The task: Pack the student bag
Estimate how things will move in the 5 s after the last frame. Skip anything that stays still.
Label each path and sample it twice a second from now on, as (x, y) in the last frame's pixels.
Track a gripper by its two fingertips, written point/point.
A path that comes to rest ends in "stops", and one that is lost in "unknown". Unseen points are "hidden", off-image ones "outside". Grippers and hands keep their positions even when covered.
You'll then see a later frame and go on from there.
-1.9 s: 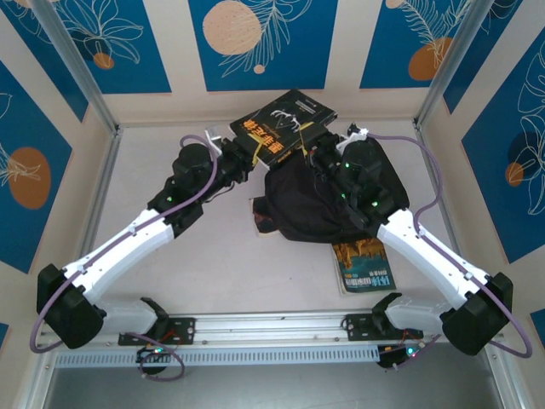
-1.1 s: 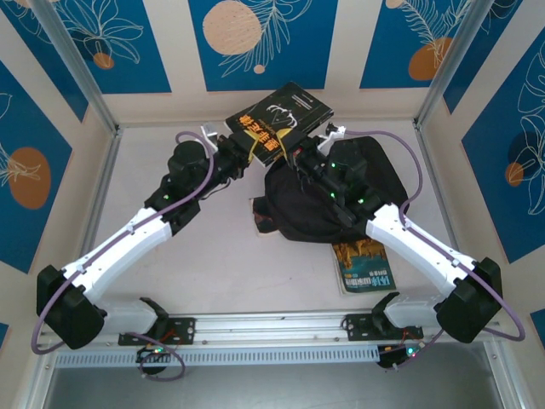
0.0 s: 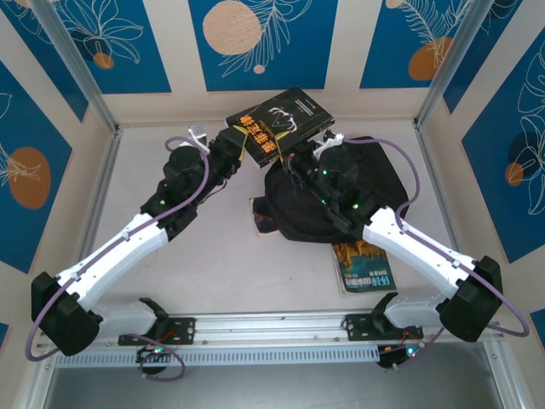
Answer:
black book with orange title: (280, 124) (279, 125) (237, 137) (216, 168) (221, 175) (231, 176) (241, 176) (245, 176) (243, 179) (253, 178) (274, 172)
robot's left gripper: (243, 138)/(244, 130) (249, 137)/(249, 132) (213, 143)/(214, 140) (189, 171)/(191, 168) (196, 177)/(198, 174) (203, 176)/(205, 174) (216, 170)/(219, 168) (220, 170)/(223, 169) (224, 174)/(226, 172) (223, 171)/(226, 170) (257, 162)/(259, 160)
robot's right gripper: (278, 136)/(279, 139) (277, 136)/(277, 140) (294, 153)/(300, 162) (299, 169)/(309, 171) (323, 173)/(337, 171) (336, 163)/(336, 163) (337, 163)/(337, 163) (338, 160)/(338, 161) (336, 161)/(336, 161) (337, 161)/(337, 161) (333, 157)/(338, 164)

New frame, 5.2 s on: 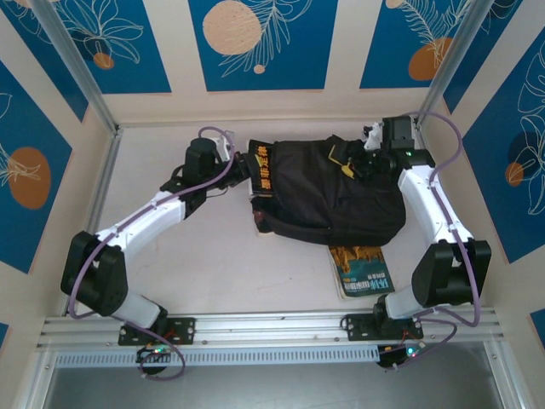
black book with orange title: (277, 170) (280, 166) (285, 171) (273, 185) (280, 186) (298, 183) (313, 175) hidden hidden hidden hidden
clear pack of blue pens: hidden hidden hidden (318, 201) (319, 203) (321, 208) (321, 206) (319, 206) (320, 206) (320, 196) (320, 187)
small pink packet: hidden hidden hidden hidden hidden hidden (293, 194) (293, 195) (293, 195) (294, 187) (296, 179)
robot's left gripper: (259, 164)/(261, 162) (261, 160)/(263, 158) (269, 164)/(271, 163) (253, 174)/(256, 173) (255, 182)/(257, 180) (280, 181)/(282, 179) (295, 169)/(297, 167) (324, 178)/(325, 176) (326, 191)/(338, 182) (297, 181)/(311, 174) (258, 187)/(272, 180)
robot's right gripper: (330, 156)/(339, 166) (291, 158)/(307, 162) (294, 158)/(304, 159) (307, 152)/(307, 152) (319, 154)/(319, 154) (322, 154)/(323, 155) (319, 154)/(320, 154) (308, 157)/(308, 157) (308, 155)/(309, 156) (325, 159)/(326, 159) (345, 140)/(346, 140)

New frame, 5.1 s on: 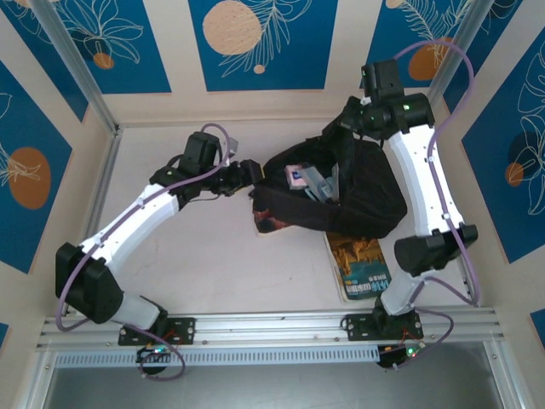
black backpack: (334, 181) (331, 169) stops
red-brown Three Days to See book: (285, 212) (285, 212) (285, 212) (285, 212) (286, 214) (287, 231) (288, 235) (290, 237) (290, 238) (292, 247) (293, 254)
small pink packet: (296, 176) (307, 160) hidden hidden hidden hidden hidden hidden hidden hidden hidden
robot's left gripper: (249, 183)/(262, 176) (237, 192)/(251, 184) (235, 194)/(250, 188) (256, 187)/(269, 185) (260, 198)/(271, 196) (265, 226)/(276, 224) (266, 228)/(277, 226) (269, 233)/(279, 231) (264, 230)/(276, 227) (256, 238)/(270, 235) (263, 252)/(276, 249)
robot's right gripper: (351, 120)/(351, 121) (329, 108)/(345, 111) (308, 169)/(323, 169) (320, 225)/(322, 226) (324, 242)/(326, 242) (305, 248)/(315, 253) (296, 250)/(306, 256) (301, 251)/(304, 255) (305, 245)/(305, 246) (308, 252)/(308, 252) (308, 267)/(317, 274)

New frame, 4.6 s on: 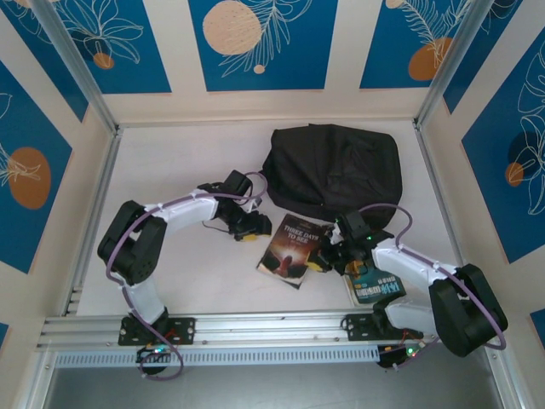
red-brown Three Days to See book: (292, 250) (293, 255) (293, 254) (292, 248) (288, 229) (279, 195) (270, 169) (257, 169) (246, 171) (238, 180) (231, 189)
robot's left gripper: (256, 239)/(270, 236) (264, 252)/(277, 249) (269, 253)/(281, 251) (268, 253)/(280, 251) (239, 233)/(254, 222) (246, 208)/(257, 192) (250, 173)/(257, 158) (252, 167)/(254, 165) (230, 184)/(233, 183) (215, 197)/(218, 196) (215, 194)/(218, 194)
robot's right gripper: (307, 263)/(307, 263) (308, 264)/(319, 272) (305, 259)/(311, 264) (299, 251)/(302, 253) (295, 224)/(296, 226) (280, 187)/(280, 190) (275, 169)/(275, 172) (270, 160)/(272, 173) (314, 171)/(323, 182) (304, 157)/(324, 164) (276, 131)/(305, 134)

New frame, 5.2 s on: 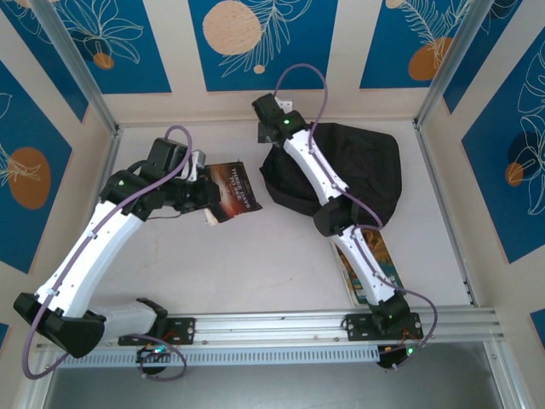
black backpack: (332, 172) (332, 172) (330, 172) (294, 186) (286, 201) (280, 209) (279, 207) (279, 205) (279, 205) (279, 206) (282, 202)
red-brown Three Days to See book: (228, 193) (227, 194) (219, 192) (201, 195) (220, 209) (235, 211) (242, 211) (246, 210) (246, 210) (244, 210) (238, 215)
robot's left gripper: (215, 197)/(218, 196) (215, 199)/(218, 198) (207, 197)/(210, 196) (189, 201)/(192, 200) (200, 218)/(203, 217) (224, 215)/(226, 213) (230, 218)/(232, 217) (232, 216)/(234, 215) (233, 216)/(235, 215) (230, 217)/(232, 217) (225, 220)/(227, 220)
robot's right gripper: (270, 133)/(298, 133) (291, 131)/(294, 131) (292, 126)/(293, 126) (240, 164)/(241, 164) (246, 165)/(247, 164) (232, 168)/(253, 162) (262, 155)/(288, 144) (297, 200)/(320, 193) (255, 180)/(273, 169) (251, 174)/(263, 164) (261, 160)/(261, 160)

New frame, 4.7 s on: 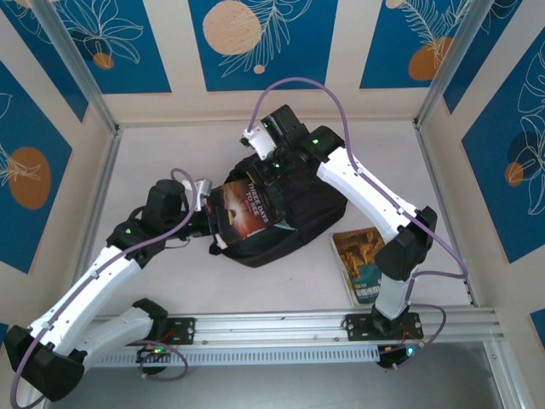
black backpack: (279, 206) (284, 199) (285, 192) (282, 188) (277, 186) (277, 184) (277, 182) (277, 183) (277, 190) (281, 196) (286, 203)
red-brown Three Days to See book: (244, 210) (235, 218) (247, 202) (249, 191) (248, 180) hidden hidden hidden hidden hidden hidden
clear pack of blue pens: (279, 218) (275, 208) (276, 200) (275, 196) (272, 195) (272, 193) (274, 191) (275, 192) (276, 196) (271, 200) (272, 214)
small pink packet: hidden hidden hidden hidden hidden hidden hidden (249, 191) (251, 195) (252, 201) (256, 216)
robot's left gripper: (230, 218)/(232, 217) (223, 225)/(225, 225) (235, 210)/(237, 209) (244, 197)/(246, 195) (239, 185)/(241, 183) (247, 177)/(249, 176) (273, 181)/(275, 180) (284, 175)/(293, 168) (261, 187)/(274, 180) (233, 203)/(247, 195) (225, 211)/(238, 204)
robot's right gripper: (252, 175)/(254, 173) (272, 148)/(273, 148) (263, 143)/(264, 143) (253, 135)/(254, 135) (255, 139)/(256, 139) (254, 139)/(255, 139) (251, 143)/(252, 143) (257, 141)/(258, 141) (271, 150)/(272, 149) (293, 175)/(294, 175) (279, 201)/(291, 200)

